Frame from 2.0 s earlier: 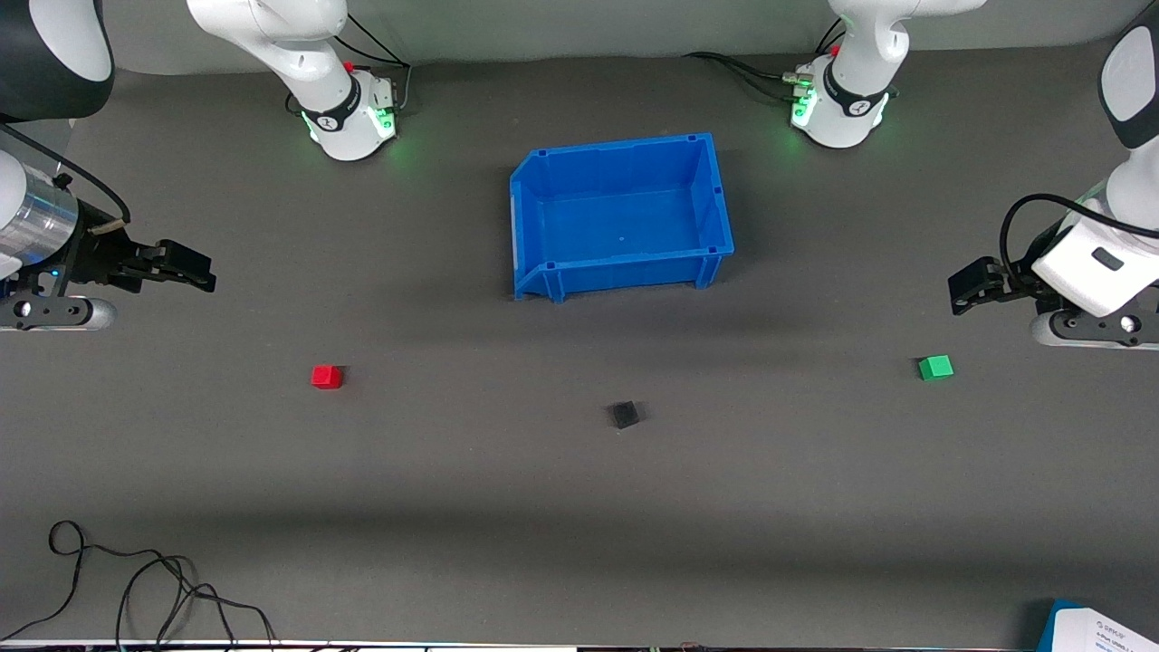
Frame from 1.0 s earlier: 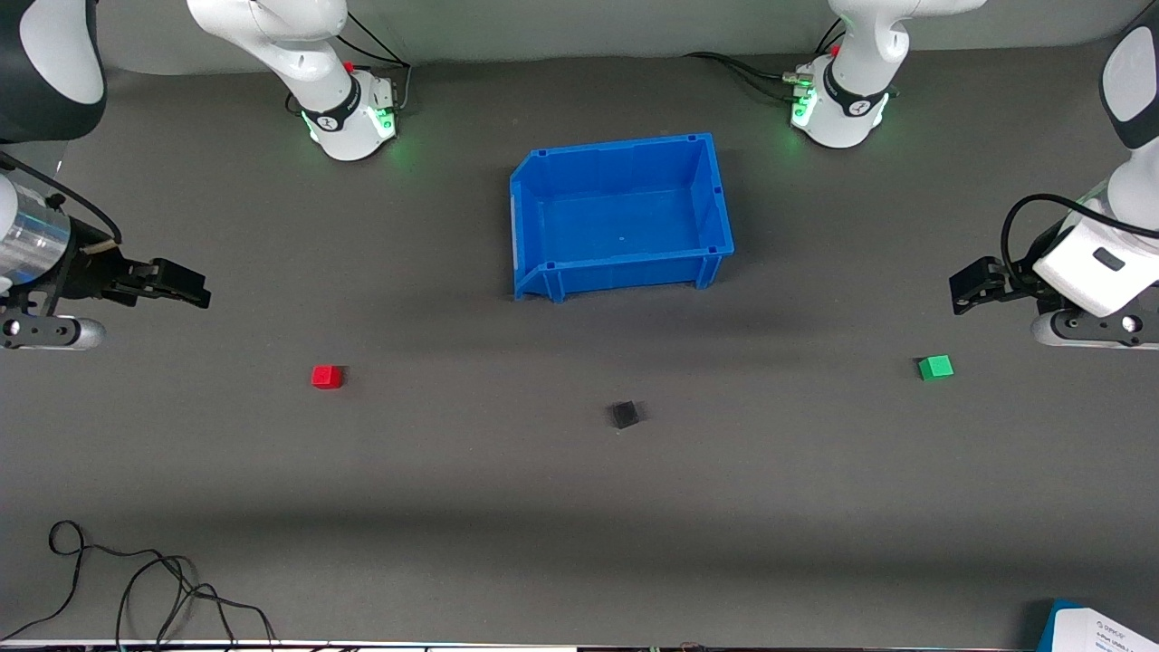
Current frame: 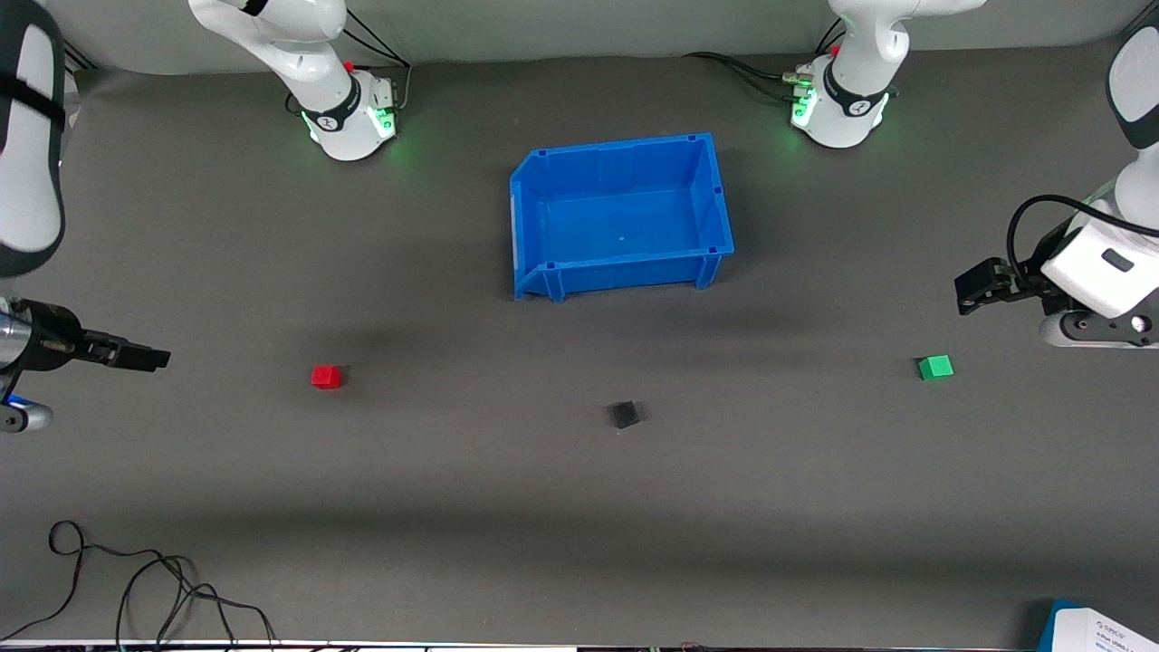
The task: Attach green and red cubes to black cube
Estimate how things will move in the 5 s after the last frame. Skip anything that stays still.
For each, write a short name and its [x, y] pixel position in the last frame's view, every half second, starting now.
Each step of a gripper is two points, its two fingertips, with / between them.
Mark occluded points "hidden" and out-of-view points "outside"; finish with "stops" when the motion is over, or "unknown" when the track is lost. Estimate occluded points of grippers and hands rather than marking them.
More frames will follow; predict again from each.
red cube: [326, 377] [326, 377] [326, 377] [326, 377] [325, 378] [322, 381] [330, 389] [377, 419] [485, 438] [554, 445] [589, 427]
robot's left gripper: [965, 308]/[1043, 308] [975, 321]/[1047, 304] [1003, 343]/[1046, 293] [1043, 350]/[1051, 285] [1024, 385]/[1017, 325] [985, 384]/[976, 332] [960, 398]/[950, 349] [949, 388]/[939, 342] [946, 383]/[937, 346] [942, 380]/[935, 348] [939, 374]/[935, 356]
robot's right gripper: [109, 341]/[166, 359] [195, 333]/[222, 384] [274, 360]/[277, 411] [303, 350]/[302, 398] [319, 363]/[316, 409] [326, 369]/[325, 399] [330, 375]/[329, 394] [364, 412]/[363, 434] [487, 429]/[487, 450] [555, 439]/[555, 459] [588, 419]/[589, 439]

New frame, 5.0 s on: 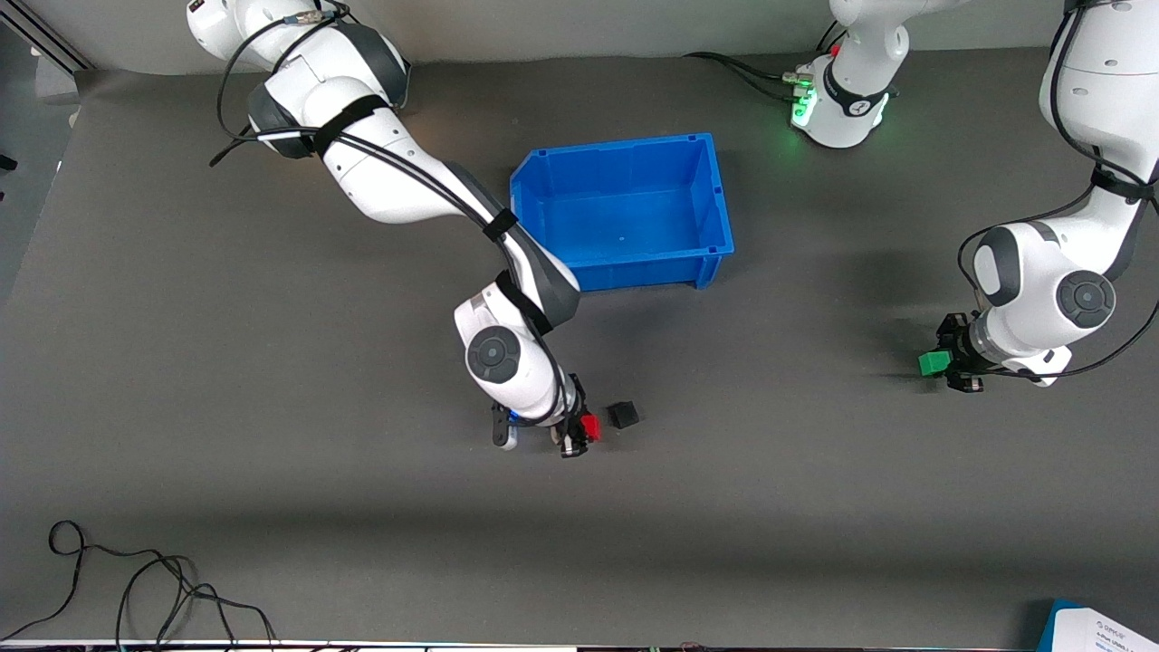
red cube: [589, 427] [602, 424] [606, 422] [613, 420] [618, 419] stops
green cube: [935, 362] [934, 371] [909, 393] [852, 407] [782, 421] [734, 420] [693, 415] [682, 415] [678, 417] [672, 419] [665, 421]
black cube: [623, 415] [623, 415] [624, 419] [632, 420] [638, 417] stops
robot's left gripper: [939, 374]/[935, 356] [940, 382]/[936, 363] [920, 407]/[916, 387] [857, 422]/[853, 401] [788, 434]/[785, 414] [732, 433]/[730, 413] [700, 427]/[699, 407] [688, 426]/[687, 407] [685, 429]/[685, 410] [676, 428]/[676, 410] [674, 441]/[674, 397]
robot's right gripper: [587, 420]/[588, 440] [600, 416]/[601, 436] [604, 416]/[605, 435] [613, 415]/[613, 434] [620, 410]/[620, 430] [626, 411]/[626, 431] stops

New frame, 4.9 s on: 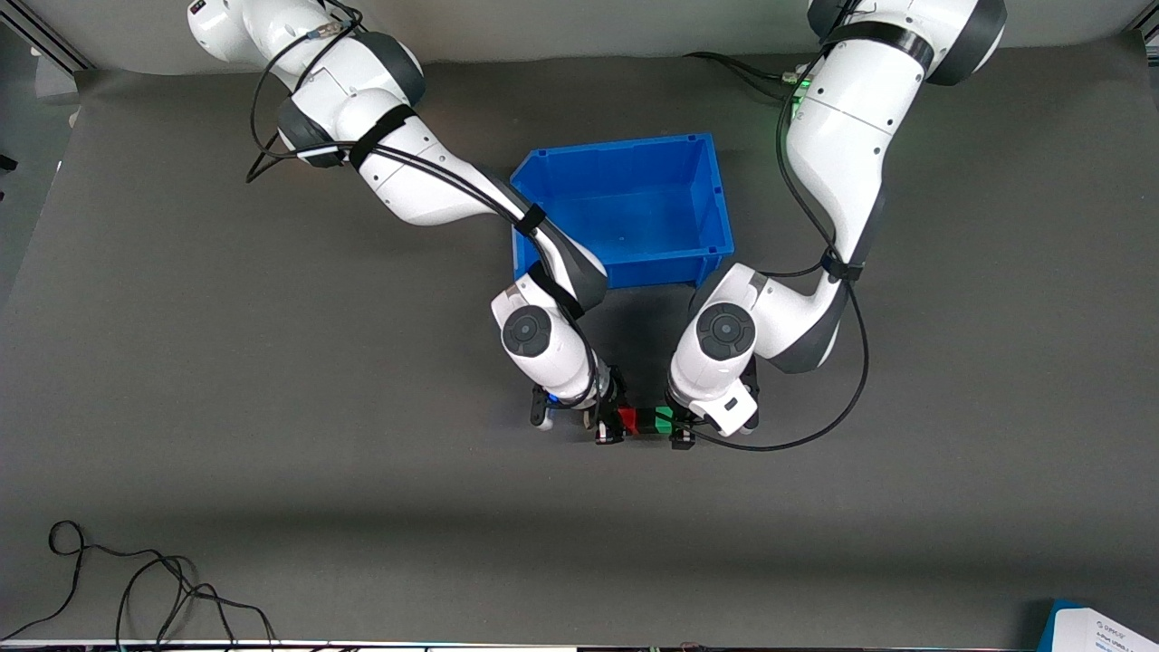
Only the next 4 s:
robot's left gripper: [674, 437]/[674, 401] [694, 463]/[692, 412] [779, 489]/[778, 431] [903, 459]/[916, 397] [1002, 391]/[1036, 332] [1059, 310]/[1113, 256] [1033, 309]/[1092, 260] [1026, 303]/[1099, 271] [1046, 312]/[1126, 290]
robot's right gripper: [629, 414]/[627, 433] [629, 413]/[627, 434] [625, 405]/[623, 452] [574, 400]/[579, 450] [463, 362]/[482, 415] [352, 332]/[392, 375] [151, 297]/[207, 317] [102, 263]/[169, 269] [106, 259]/[174, 263]

